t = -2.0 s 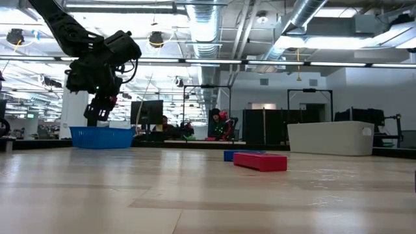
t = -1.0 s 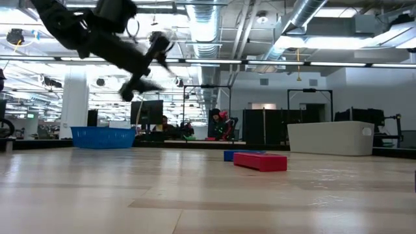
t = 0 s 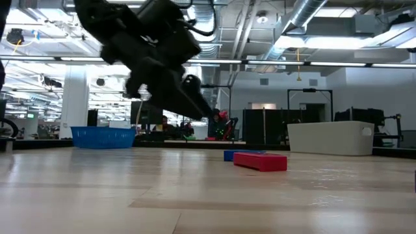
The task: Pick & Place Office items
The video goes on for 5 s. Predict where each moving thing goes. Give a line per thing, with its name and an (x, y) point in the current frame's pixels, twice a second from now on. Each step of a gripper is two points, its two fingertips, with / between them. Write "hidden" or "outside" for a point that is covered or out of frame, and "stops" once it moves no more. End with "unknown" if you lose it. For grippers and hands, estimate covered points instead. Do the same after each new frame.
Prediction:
robot's left gripper: (212, 117)/(200, 119) (237, 137)/(229, 142) (239, 140)/(233, 145) (239, 140)/(232, 145) (251, 147)/(245, 153) (251, 155)/(246, 160) (248, 158)/(245, 161) (253, 133)/(253, 130) (239, 115)/(240, 112) (240, 130)/(238, 128) (240, 156)/(238, 158)

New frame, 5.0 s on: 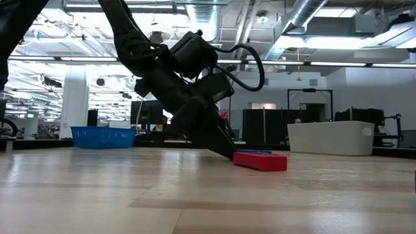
blue whiteboard eraser: (251, 156) (252, 155) (259, 148) (252, 128) (220, 110) (171, 104) (148, 112) (125, 121) (112, 124) (115, 122) hidden
robot's left gripper: (240, 156)/(238, 158) (241, 156)/(240, 156) (245, 151)/(246, 150) (246, 147)/(251, 143) (216, 109)/(223, 104) (155, 105)/(162, 100) (123, 114)/(134, 109) (111, 122)/(121, 116) (107, 127)/(118, 121) (111, 123)/(121, 117) (109, 123)/(125, 114)

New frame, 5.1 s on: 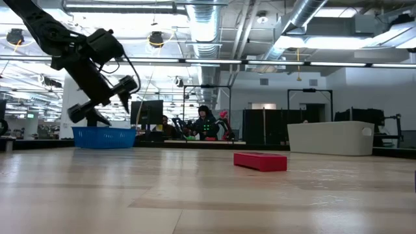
red whiteboard eraser: (260, 161) (260, 161) (260, 161) (260, 161) (260, 161) (260, 161) (261, 162) (261, 162) (260, 161) (255, 158) (222, 145)
robot's left gripper: (112, 123)/(128, 113) (158, 99)/(161, 85) (165, 83)/(158, 73) (230, 113)/(218, 110) (251, 132)/(229, 131) (257, 147)/(235, 151) (260, 162)/(238, 166) (259, 163)/(239, 165) (254, 167)/(241, 166) (243, 162)/(234, 157) (235, 121)/(231, 113)

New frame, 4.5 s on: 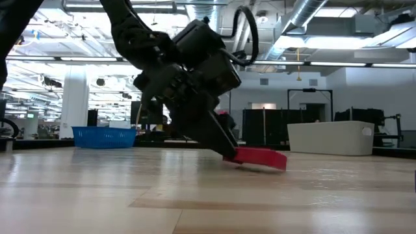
red whiteboard eraser: (255, 158) (222, 145) (188, 132) (158, 120) (132, 110) (112, 103) (110, 109) (109, 115) (108, 120) hidden hidden
robot's left gripper: (243, 162)/(234, 157) (235, 121)/(231, 113) (192, 111)/(198, 107) (133, 125)/(146, 121) (116, 104)/(126, 96) (105, 106)/(115, 99) (101, 110)/(111, 104) (97, 119)/(109, 114) (100, 122)/(114, 115) (114, 116)/(127, 108) (151, 93)/(159, 83)

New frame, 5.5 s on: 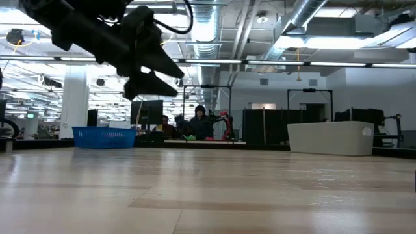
robot's left gripper: (177, 92)/(182, 76) (227, 99)/(224, 90) (274, 67)/(269, 45) (346, 122)/(378, 96) (375, 102)/(408, 99) outside outside outside outside outside outside

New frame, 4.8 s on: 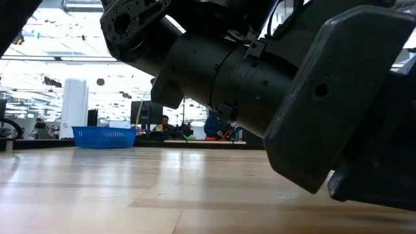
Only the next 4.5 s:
dark marker pen: hidden (386, 124) (261, 105) (188, 100) (150, 102) (112, 105) (110, 118) (107, 129) stops
robot's left gripper: outside (366, 126)/(408, 128) (239, 114)/(242, 110) (184, 101)/(197, 97) (135, 103)/(154, 101) (106, 105)/(127, 103) (102, 119)/(125, 115) (144, 73)/(156, 60) (133, 67)/(133, 48) (120, 60)/(111, 42)
robot's right gripper: outside outside outside outside outside outside/(345, 5) outside/(345, 6) outside/(345, 5) outside outside

